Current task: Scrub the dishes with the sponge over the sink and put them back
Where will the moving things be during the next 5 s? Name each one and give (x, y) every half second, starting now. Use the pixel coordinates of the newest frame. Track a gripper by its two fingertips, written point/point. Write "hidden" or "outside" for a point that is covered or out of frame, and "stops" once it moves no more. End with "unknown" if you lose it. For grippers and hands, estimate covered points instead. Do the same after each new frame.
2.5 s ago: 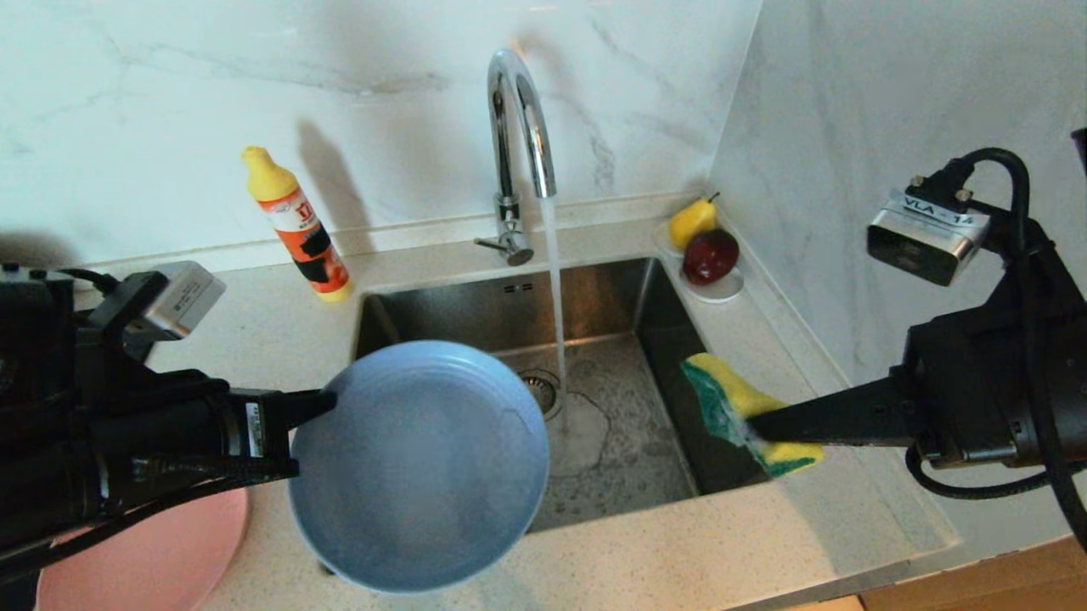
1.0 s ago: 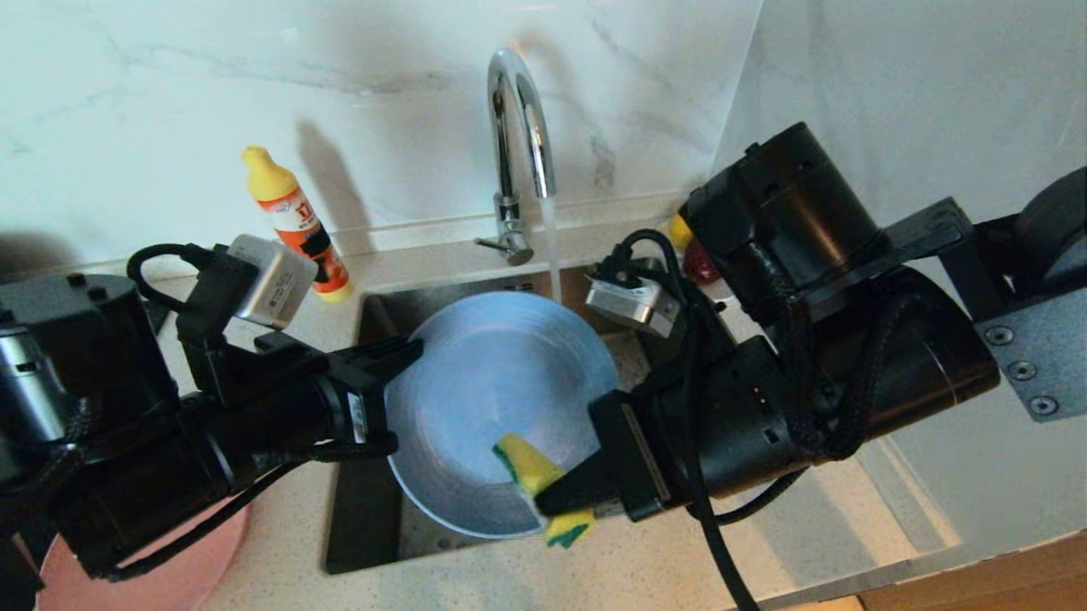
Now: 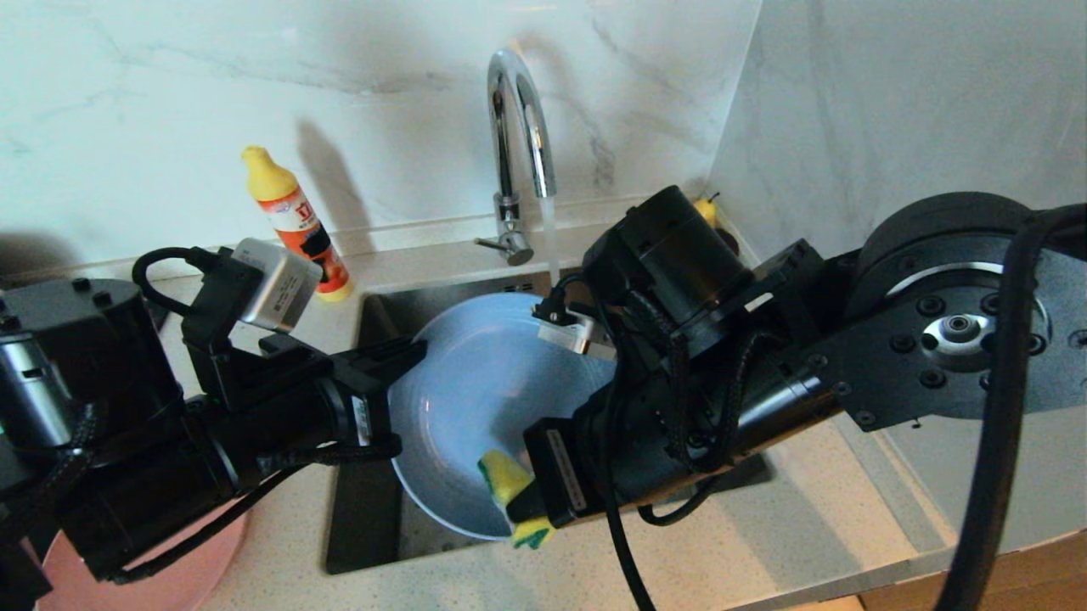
blue plate: (504, 416) (500, 416) (503, 432) (504, 446) (506, 444) (499, 438) (498, 430) (498, 432) (500, 437) stops
yellow and green sponge: (516, 499) (545, 456) (557, 412) (524, 402) (471, 454) (466, 494) (510, 521) (543, 480) (561, 422) (529, 407) (489, 448)
robot's left gripper: (415, 344)/(416, 344) (411, 344)/(412, 344) (412, 357)/(413, 357) (414, 368)/(415, 368) (418, 366)/(419, 367) (411, 361)/(412, 361) (406, 352)/(407, 353) (405, 350)/(406, 351) (404, 365)/(405, 365) stops
robot's right gripper: (500, 529)/(503, 528) (530, 482)/(532, 482) (550, 427)/(552, 428) (512, 411)/(514, 412) (443, 487)/(445, 487) (453, 538)/(455, 537) (501, 572)/(503, 572) (555, 517)/(557, 517) (558, 415)/(559, 416) (518, 407)/(520, 407) (450, 466)/(452, 466)

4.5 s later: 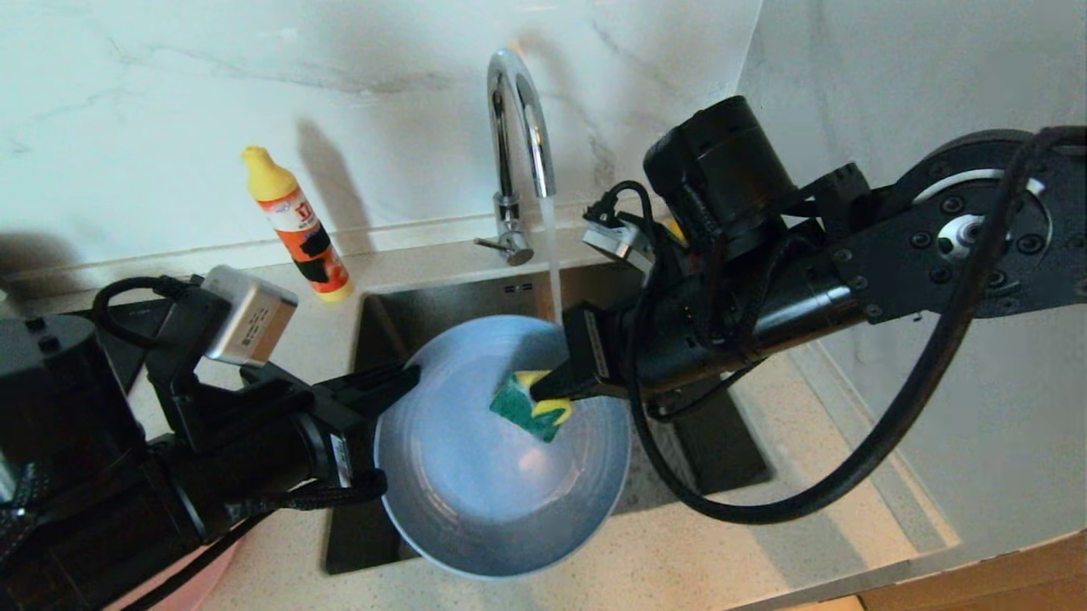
yellow and green sponge: (532, 404) (491, 445) (482, 471) (521, 472) (561, 476) (585, 484) (521, 496) (485, 505) (475, 466) (504, 427) (554, 406)
robot's right gripper: (523, 405)/(524, 405) (451, 461)/(454, 460) (469, 510)/(471, 509) (505, 526)/(507, 526) (566, 508)/(568, 507) (578, 509)/(580, 509) (506, 528)/(508, 528) (463, 538)/(465, 537) (443, 491)/(446, 491) (492, 411)/(493, 411) (551, 421)/(552, 421)

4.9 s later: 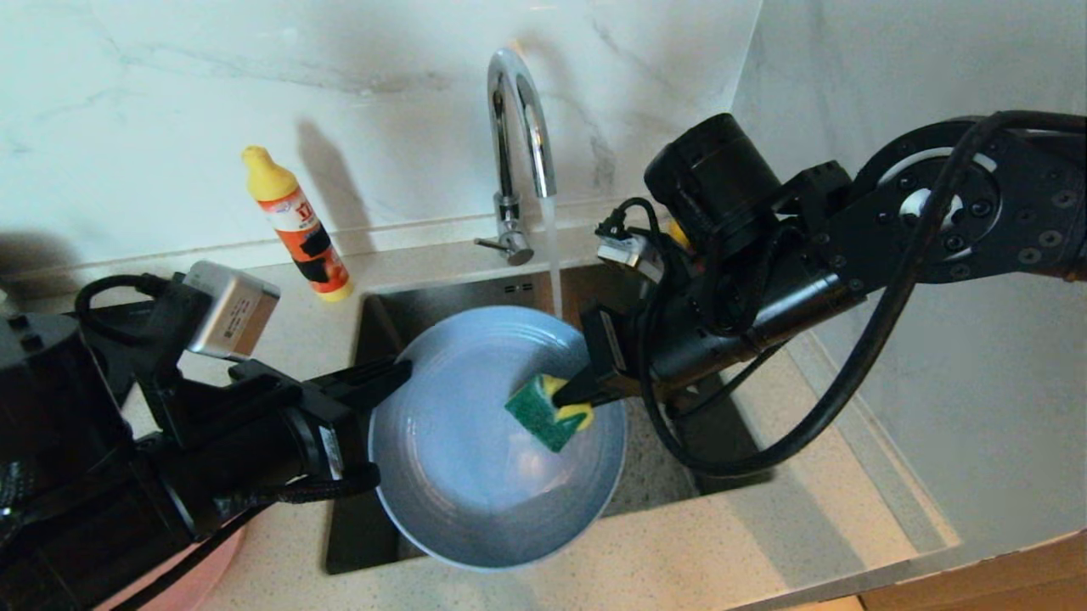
blue plate: (498, 438) (499, 423) (501, 409) (505, 393) (535, 358) (550, 352) (566, 363) (527, 363) (441, 314) (392, 275) (357, 250)
yellow and green sponge: (550, 411) (582, 375) (614, 340) (649, 307) (722, 305) (755, 349) (742, 384) (738, 388) (731, 402) (725, 406) (720, 408)
robot's left gripper: (400, 365)/(401, 365) (399, 359)/(400, 359) (398, 362)/(399, 362) (415, 352)/(416, 352) (458, 328)/(458, 328) (479, 323)/(480, 323) (497, 332)/(498, 332) (467, 332)/(468, 332) (363, 279)/(364, 279) (280, 229)/(282, 229) (252, 204)/(253, 204)
robot's right gripper: (546, 413)/(548, 413) (545, 473)/(547, 473) (524, 480)/(526, 480) (639, 315)/(641, 316) (720, 312)/(721, 313) (754, 364)/(755, 365) (741, 401)/(742, 401) (737, 404)/(738, 404) (727, 422)/(728, 422) (721, 427)/(722, 427) (717, 427)/(718, 428)

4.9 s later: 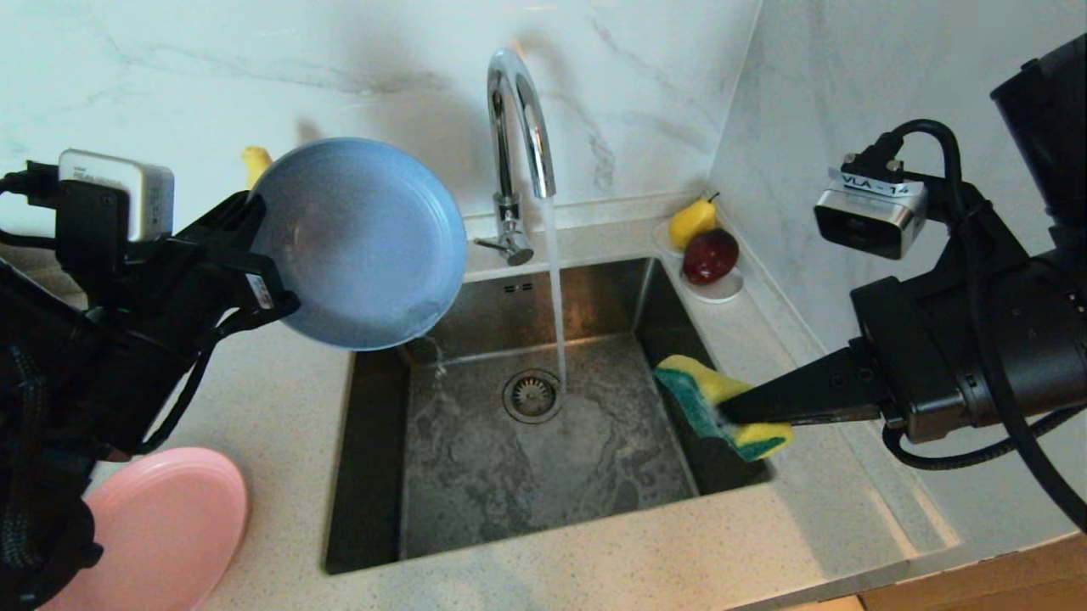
blue plate: (357, 244) (355, 282) (307, 312) (229, 325) (151, 338) (101, 343) (92, 333) (120, 319) (155, 309) (193, 307) (203, 307)
yellow and green sponge: (720, 407) (722, 415) (727, 424) (726, 436) (724, 447) (720, 453) stops
robot's left gripper: (253, 204)/(254, 204) (256, 245)/(257, 245) (197, 292)/(198, 292) (80, 320)/(81, 319) (1, 345)/(3, 345) outside outside (9, 335)/(10, 335) (58, 323)/(59, 322) (109, 325)/(109, 324) (119, 324)/(119, 324)
robot's right gripper: (717, 426)/(719, 426) (719, 435)/(720, 435) (723, 444)/(724, 445) (720, 468)/(721, 468) (722, 474)/(724, 475) (719, 476)/(720, 476) stops

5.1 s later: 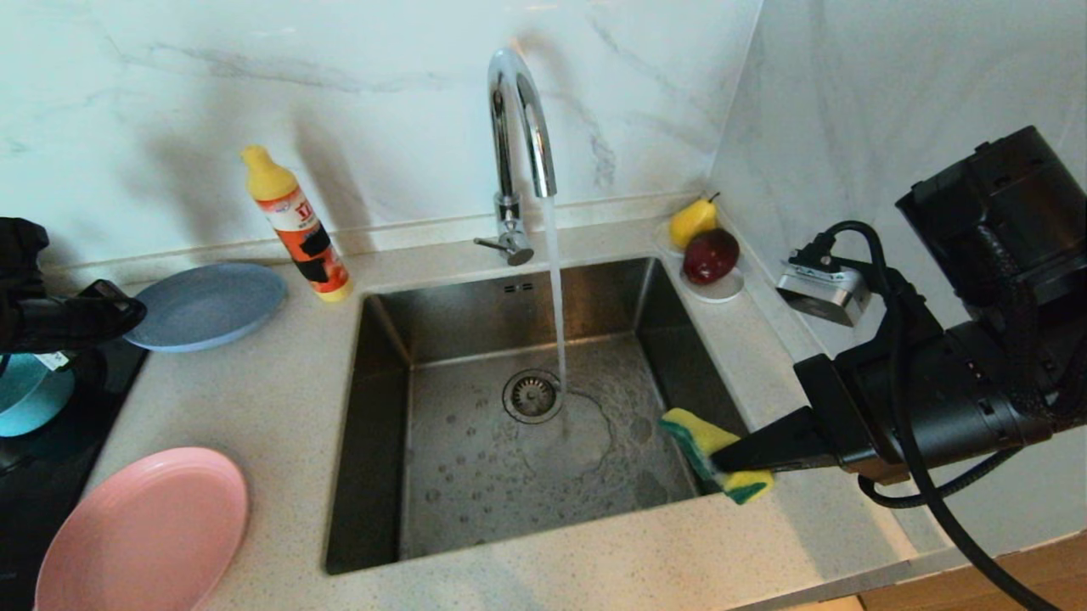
yellow and green sponge: (715, 455) (715, 455) (717, 455) (729, 456) (741, 458) (740, 459) (737, 461) (737, 464) (740, 469) stops
robot's left gripper: (120, 328)/(121, 328) (97, 333)/(133, 306) (53, 317)/(94, 289) (76, 411)/(78, 410) (62, 467)/(83, 459) (34, 511)/(109, 474) (64, 528)/(145, 474) (75, 537)/(153, 474) (88, 540)/(162, 476) (80, 523)/(156, 478) (93, 516)/(163, 473)
robot's right gripper: (711, 474)/(712, 475) (711, 475)/(712, 475) (714, 474)/(715, 474) (729, 472)/(730, 473) (740, 473)/(742, 474) (738, 482)/(739, 482) (735, 478)/(736, 479) (736, 484)/(737, 485) (738, 491)/(739, 491) stops

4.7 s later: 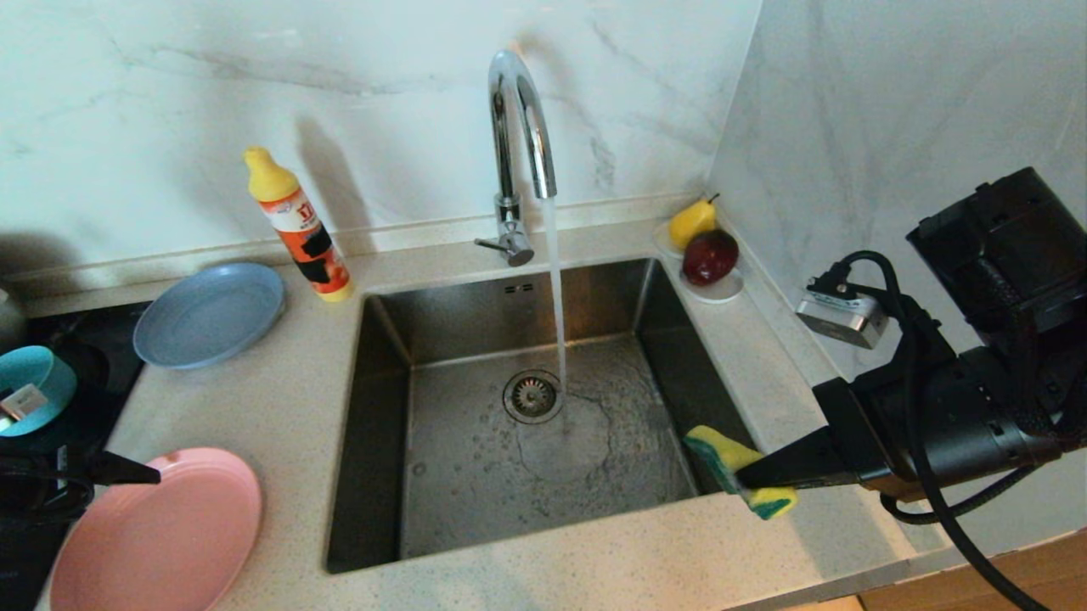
pink plate: (158, 541) (158, 541) (158, 541) (184, 505) (210, 470) (209, 429) (248, 404) (331, 390) (426, 378) (499, 367) (527, 359)
yellow and green sponge: (739, 470) (739, 475) (739, 480) (734, 474) (730, 467) (731, 465) (732, 465) (736, 460) (742, 454) (749, 448) (760, 442)
robot's left gripper: (77, 517)/(155, 476) (100, 518)/(167, 473) (104, 522)/(169, 477) (125, 509)/(149, 492) (129, 494)/(130, 494) (116, 461)/(117, 460) (134, 427)/(135, 426) (249, 388)/(250, 387) (355, 369)/(356, 369) (413, 371)/(414, 370) (449, 360)/(450, 359)
robot's right gripper: (737, 489)/(738, 490) (737, 498)/(738, 499) (738, 500)/(739, 501) (731, 485)/(732, 486) (726, 481)/(728, 482) (729, 483)/(730, 483) (728, 483)/(730, 483) (728, 477)/(730, 477) (735, 470)/(736, 470) (746, 467)/(748, 468) (754, 465)/(755, 465)

